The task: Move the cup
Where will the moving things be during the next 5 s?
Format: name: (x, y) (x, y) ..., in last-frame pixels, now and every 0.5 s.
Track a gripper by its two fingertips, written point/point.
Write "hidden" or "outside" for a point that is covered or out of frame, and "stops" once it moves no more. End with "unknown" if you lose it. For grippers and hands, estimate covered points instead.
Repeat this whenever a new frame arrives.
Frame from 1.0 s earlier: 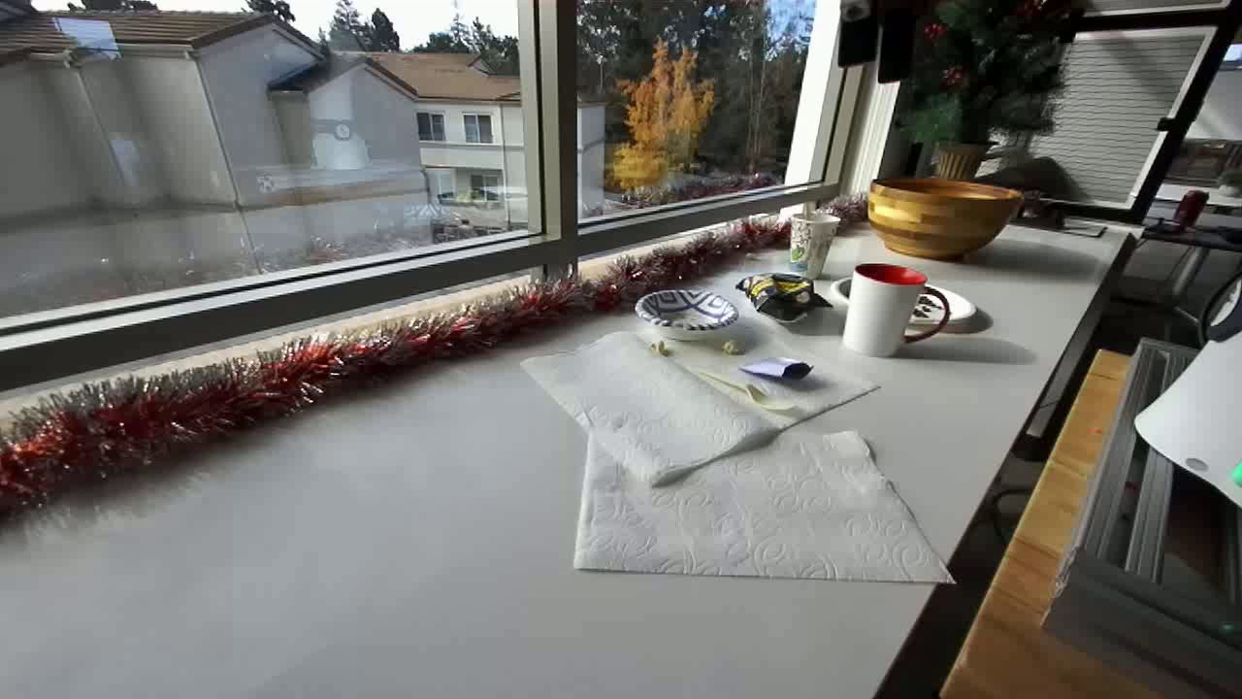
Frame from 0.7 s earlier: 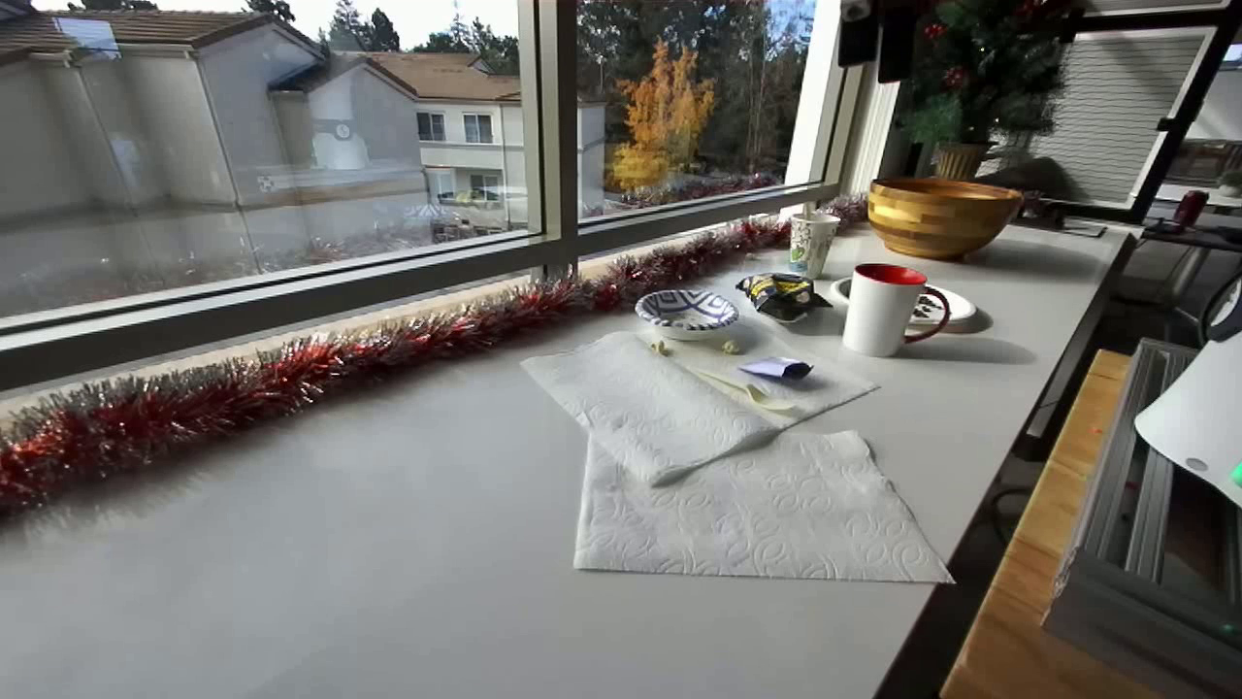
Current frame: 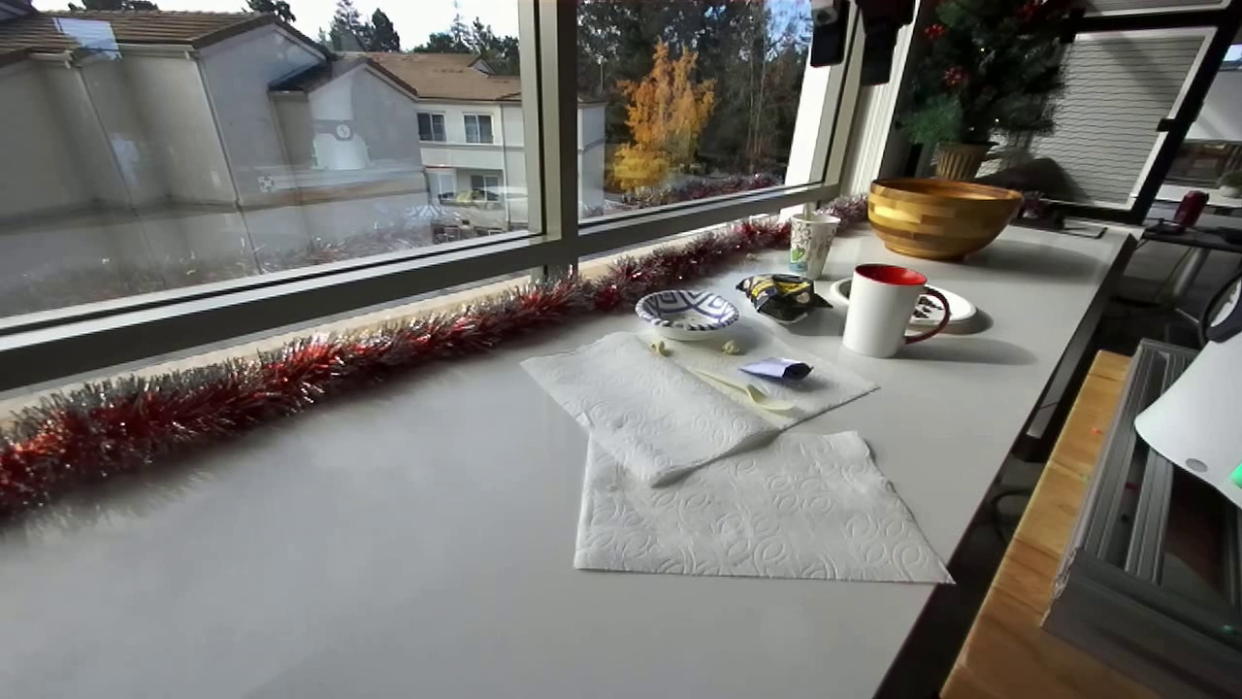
gripper: (871, 83)/(826, 67) (812, 96)/(765, 75) (813, 91)/(770, 72) (843, 115)/(797, 105) (867, 145)/(820, 139) (883, 175)/(834, 172) (880, 176)/(831, 172) (873, 204)/(824, 202) (864, 214)/(818, 210) (847, 228)/(822, 226) (833, 232)/(831, 232)

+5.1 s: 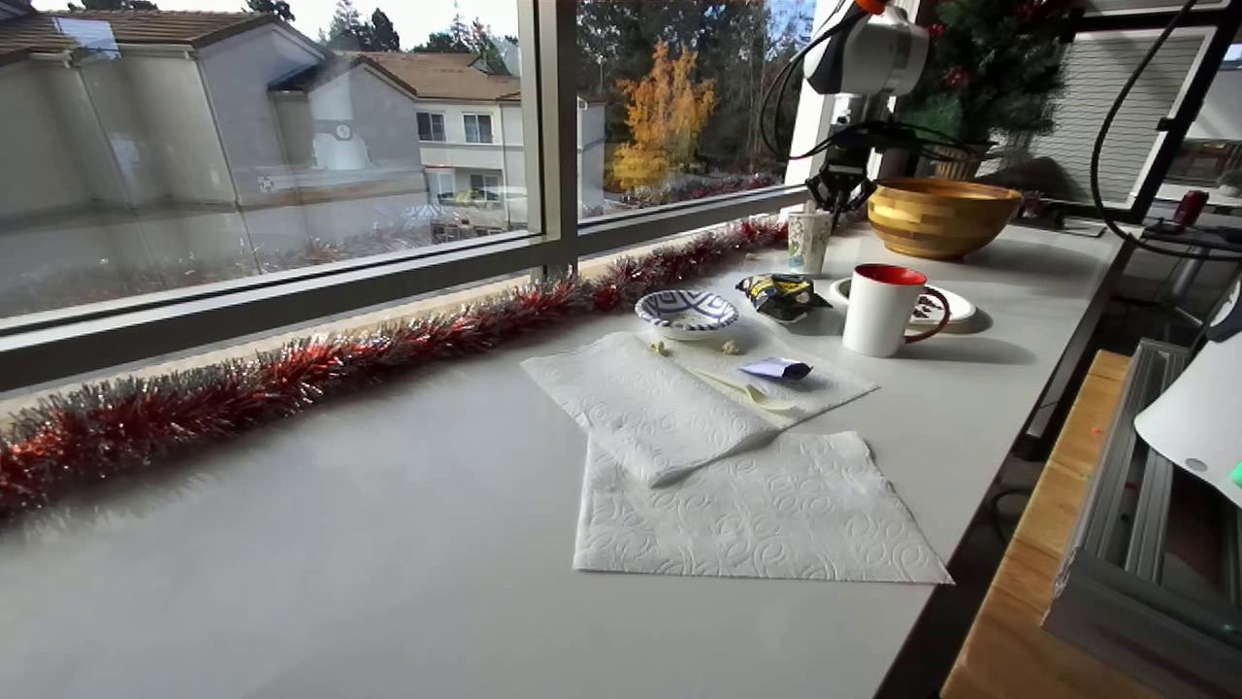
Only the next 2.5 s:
patterned paper cup: (807, 241) (822, 221) (835, 214) (841, 222) (844, 237) (844, 237)
gripper: (833, 230)/(831, 230) (847, 208)/(845, 208) (863, 201)/(861, 201) (871, 217)/(868, 217) (873, 221)/(862, 219) (892, 189)/(857, 184)

